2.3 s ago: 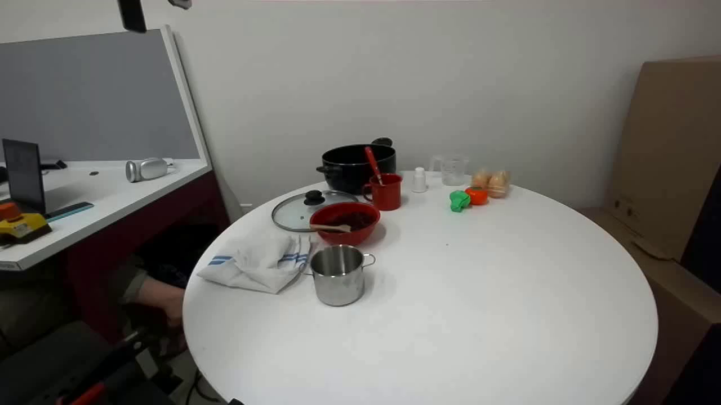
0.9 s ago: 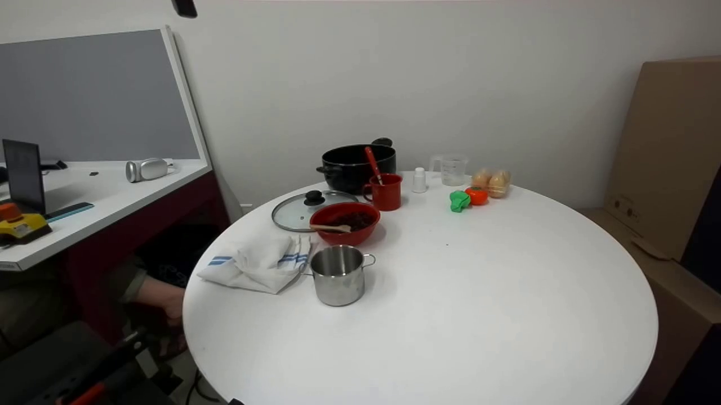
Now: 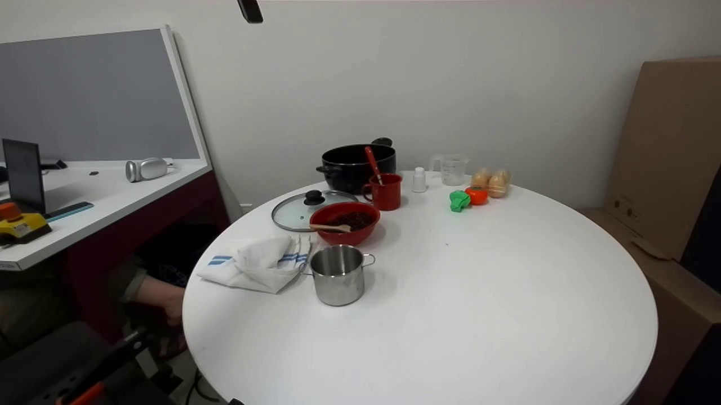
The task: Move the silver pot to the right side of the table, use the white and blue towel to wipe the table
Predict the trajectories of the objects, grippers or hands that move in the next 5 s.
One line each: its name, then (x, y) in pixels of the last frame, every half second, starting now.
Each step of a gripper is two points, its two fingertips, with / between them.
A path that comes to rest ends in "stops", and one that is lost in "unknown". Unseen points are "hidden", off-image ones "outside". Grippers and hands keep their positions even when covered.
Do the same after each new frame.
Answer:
gripper: outside/(263, 21) (339, 54)/(294, 73) (386, 50)/(338, 73) (514, 71)/(439, 102) (505, 125)/(440, 144) (454, 155)/(403, 167) (426, 156)/(378, 167) (416, 161)/(370, 172) (346, 217)/(306, 224) (348, 255)/(306, 259) (353, 268)/(310, 270)

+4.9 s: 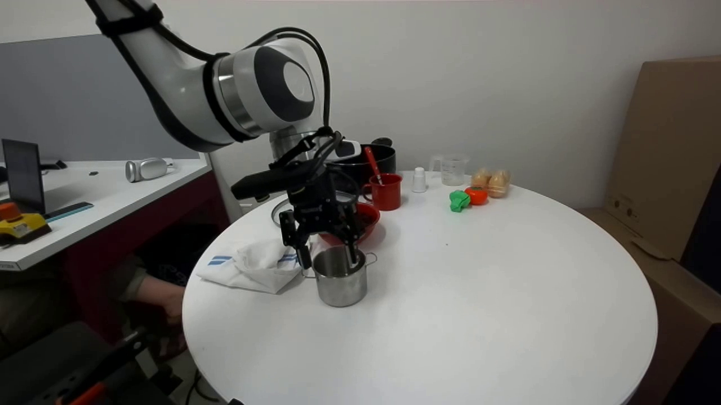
silver pot: (340, 276) (340, 276) (340, 276) (341, 276) (347, 273) (360, 254) (395, 231) (483, 213) (549, 210) (573, 228) (570, 269)
gripper: (353, 265)/(311, 267) (354, 273)/(310, 274) (352, 265)/(308, 268) (342, 257)/(297, 263) (333, 268)/(309, 270) (333, 258)/(321, 259) (362, 222)/(349, 224) (453, 208)/(437, 210) (514, 205)/(496, 208) (538, 212)/(521, 214) (533, 260)/(518, 260)

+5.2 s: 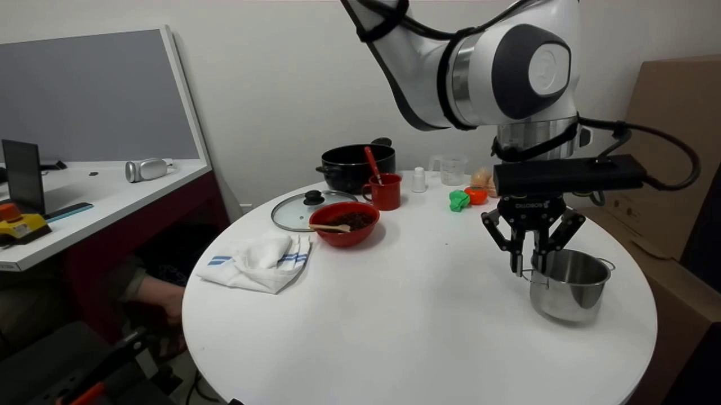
gripper: (536, 276)/(520, 276) (547, 285)/(521, 285) (563, 269)/(505, 270) (523, 218)/(464, 222) (434, 187)/(385, 192) (354, 199)/(311, 203) (310, 223)/(269, 226) (300, 229)/(261, 231) (294, 247)/(259, 247) (286, 258)/(273, 257) (284, 260)/(281, 260)

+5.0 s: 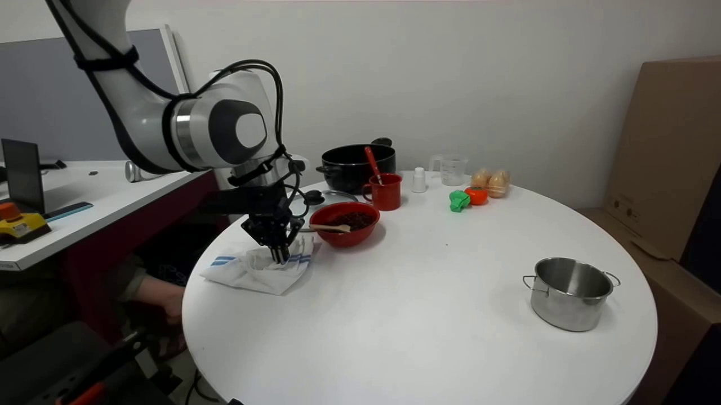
white and blue towel: (261, 266) (261, 266) (258, 267) (264, 269) (276, 299) (301, 340) (349, 376) (395, 385) (434, 381) (436, 356) (439, 331)
gripper: (284, 260)/(281, 260) (292, 262)/(267, 261) (285, 267)/(253, 265) (276, 270)/(266, 269) (289, 297)/(284, 296) (300, 340)/(294, 338) (366, 370)/(359, 367) (408, 392)/(400, 388) (460, 402)/(451, 399) (513, 389)/(504, 386) (485, 328)/(478, 326)

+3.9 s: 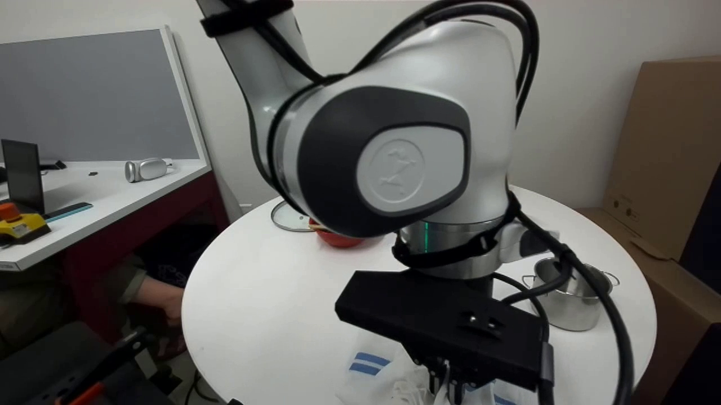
white and blue towel: (434, 385) (436, 359) (438, 334) (440, 309) (436, 287) (406, 268) (360, 258) (340, 257) (338, 267) (330, 284) (303, 295)
red bowl with dark food: (345, 224) (345, 224) (345, 224) (345, 224) (345, 224) (343, 224) (327, 225) (306, 228) (299, 230) stops
wooden spoon: (331, 227) (331, 227) (331, 227) (331, 227) (331, 227) (331, 227) (313, 229) (291, 233) (285, 235) stops
gripper: (452, 400)/(443, 396) (510, 397)/(500, 393) (492, 334)/(484, 332) (457, 309)/(450, 308) (461, 282)/(455, 282) (419, 269)/(414, 269) (368, 256)/(364, 258) (349, 258)/(345, 259) (351, 262)/(346, 263) (349, 285)/(344, 286) (317, 296)/(312, 296)

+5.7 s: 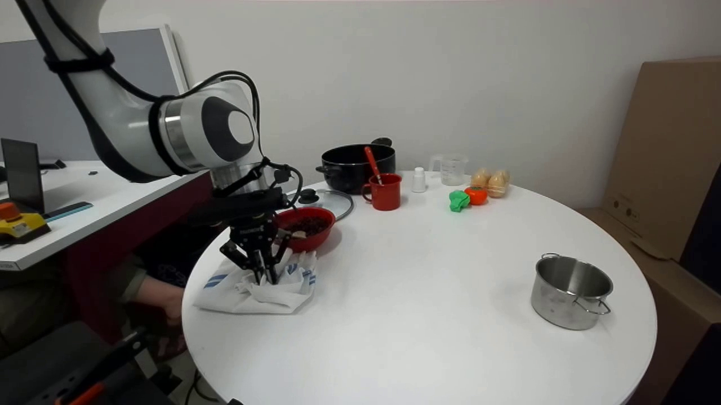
white and blue towel: (259, 285) (252, 287) (232, 306) (267, 342) (311, 365) (357, 386) (405, 389) (436, 370) (447, 353) (454, 338) (460, 324)
gripper: (273, 284)/(267, 285) (266, 287)/(261, 288) (247, 306)/(242, 308) (277, 337)/(271, 337) (348, 396)/(340, 394) outside outside (456, 378)/(448, 376) (464, 331)/(456, 331) (459, 334)/(452, 334) (476, 319)/(469, 318)

